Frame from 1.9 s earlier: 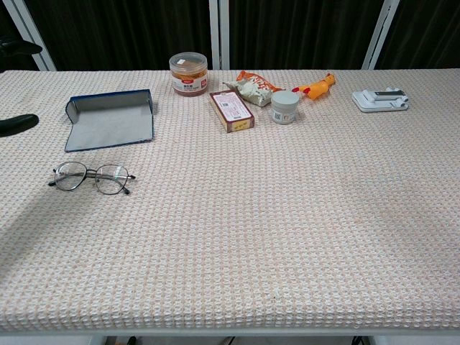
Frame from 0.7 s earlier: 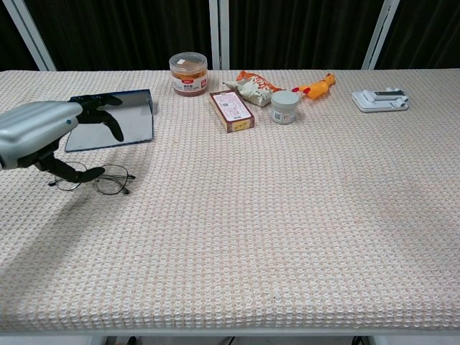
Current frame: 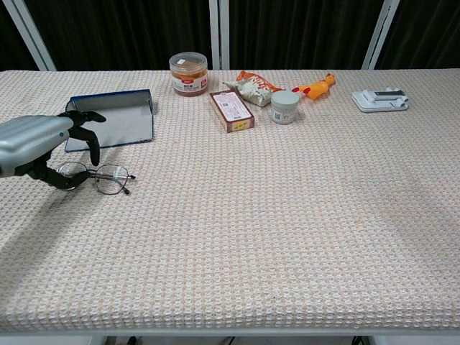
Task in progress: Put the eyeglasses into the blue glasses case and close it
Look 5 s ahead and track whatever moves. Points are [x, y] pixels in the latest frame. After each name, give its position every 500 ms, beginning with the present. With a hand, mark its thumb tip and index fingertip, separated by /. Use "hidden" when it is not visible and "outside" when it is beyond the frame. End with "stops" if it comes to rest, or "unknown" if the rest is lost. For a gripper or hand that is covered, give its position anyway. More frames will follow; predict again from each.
thin-framed eyeglasses: [92, 178] [92, 178] [91, 177] [94, 160] [102, 115] [106, 114] stops
five-fingered robot hand: [88, 173]/[96, 164] [93, 174]/[95, 169] [92, 172]/[93, 169] [93, 156]/[93, 153] [100, 111]/[101, 108] [105, 111]/[106, 108] [109, 107]/[109, 103] [107, 105]/[110, 100] [105, 99]/[109, 97] [102, 104]/[105, 102] [100, 115]/[102, 111]

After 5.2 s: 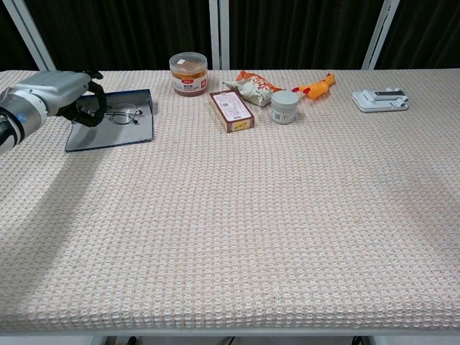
thin-framed eyeglasses: [107, 113] [109, 109] [111, 108] [111, 108] [111, 108] [111, 108] [111, 106] [111, 103] [112, 106] hidden hidden
blue glasses case: [110, 120] [110, 120] [110, 120] [110, 120] [110, 120] [110, 120] [111, 115] [111, 107] [112, 108] [98, 128] [83, 145]
five-fingered robot hand: [101, 115]/[103, 111] [103, 116]/[104, 111] [110, 115]/[111, 107] [118, 125]/[118, 101] [114, 146]/[113, 116] [113, 149]/[109, 124] [107, 141]/[104, 121] [98, 129]/[100, 116] [95, 126]/[97, 117] [76, 136]/[77, 129] [57, 141]/[58, 132]

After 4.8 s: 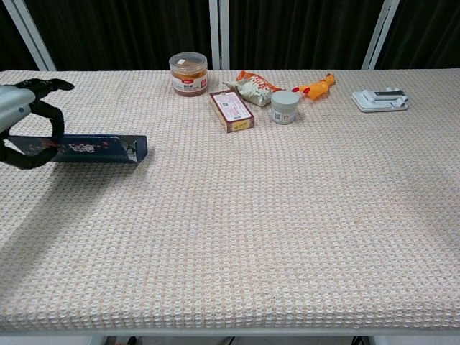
blue glasses case: [84, 148] [82, 142] [94, 130] [96, 132] [97, 133] [97, 133] [97, 133] [96, 133] [92, 135] stops
five-fingered robot hand: [56, 149]/[57, 140] [57, 129]/[59, 121] [71, 119]/[72, 113] [83, 112]/[94, 77] [76, 116]/[101, 66] [65, 127]/[108, 79] [65, 136]/[114, 97] [70, 141]/[104, 115] [70, 141]/[106, 117] [58, 134]/[106, 89] outside

